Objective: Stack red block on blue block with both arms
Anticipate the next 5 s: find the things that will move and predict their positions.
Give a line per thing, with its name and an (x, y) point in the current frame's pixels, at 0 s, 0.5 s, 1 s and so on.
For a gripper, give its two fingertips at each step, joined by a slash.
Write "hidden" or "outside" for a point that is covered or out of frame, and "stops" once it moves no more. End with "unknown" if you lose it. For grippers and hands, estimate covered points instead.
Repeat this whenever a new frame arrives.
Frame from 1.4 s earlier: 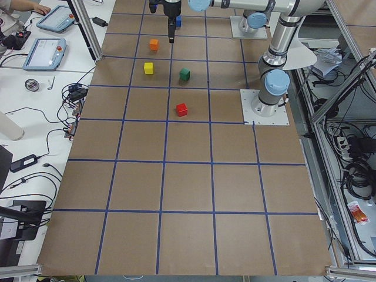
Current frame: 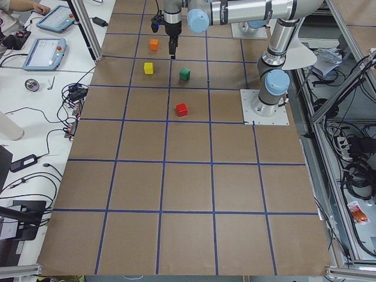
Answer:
red block: (182, 110) (182, 110) (182, 110) (182, 110) (181, 110) (179, 109) (171, 93) (168, 76) (165, 58) (167, 56) (168, 56)
robot's left gripper: (173, 61)/(176, 49) (171, 88)/(174, 76) (176, 101)/(177, 89) (180, 108)/(181, 96) (185, 113)/(185, 104) (180, 109)/(181, 103) (171, 74)/(174, 68) (169, 58)/(171, 53) (169, 60)/(170, 55) (171, 61)/(173, 55) (170, 59)/(173, 49)

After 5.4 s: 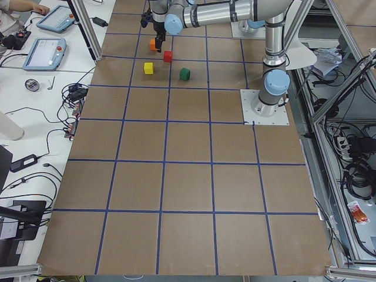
red block: (168, 56) (168, 56) (168, 56) (168, 56) (168, 56) (168, 56) (168, 55) (167, 48) (167, 34) (166, 19) hidden
robot's left gripper: (161, 53)/(165, 43) (163, 42)/(168, 31) (169, 39)/(174, 28) stops
robot's right gripper: outside (177, 7)/outside (172, 25)/(173, 17) (170, 40)/(172, 31) (166, 52)/(169, 43) (167, 57)/(170, 49) (169, 60)/(171, 54) (169, 58)/(170, 53) (168, 37)/(170, 32) (168, 19)/(170, 14) (171, 14)/(173, 9)

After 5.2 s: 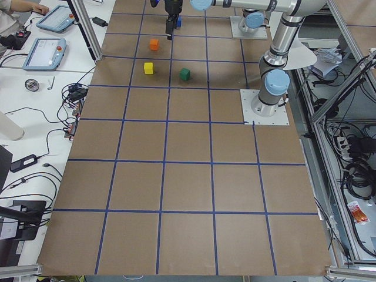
robot's right gripper: (174, 12)/(175, 8) (176, 14)/(176, 10) (178, 16)/(178, 12) (177, 17)/(177, 12) stops

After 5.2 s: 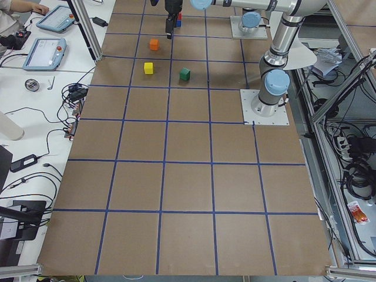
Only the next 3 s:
robot's right gripper: (178, 17)/(178, 11) (178, 4)/outside outside outside outside stops

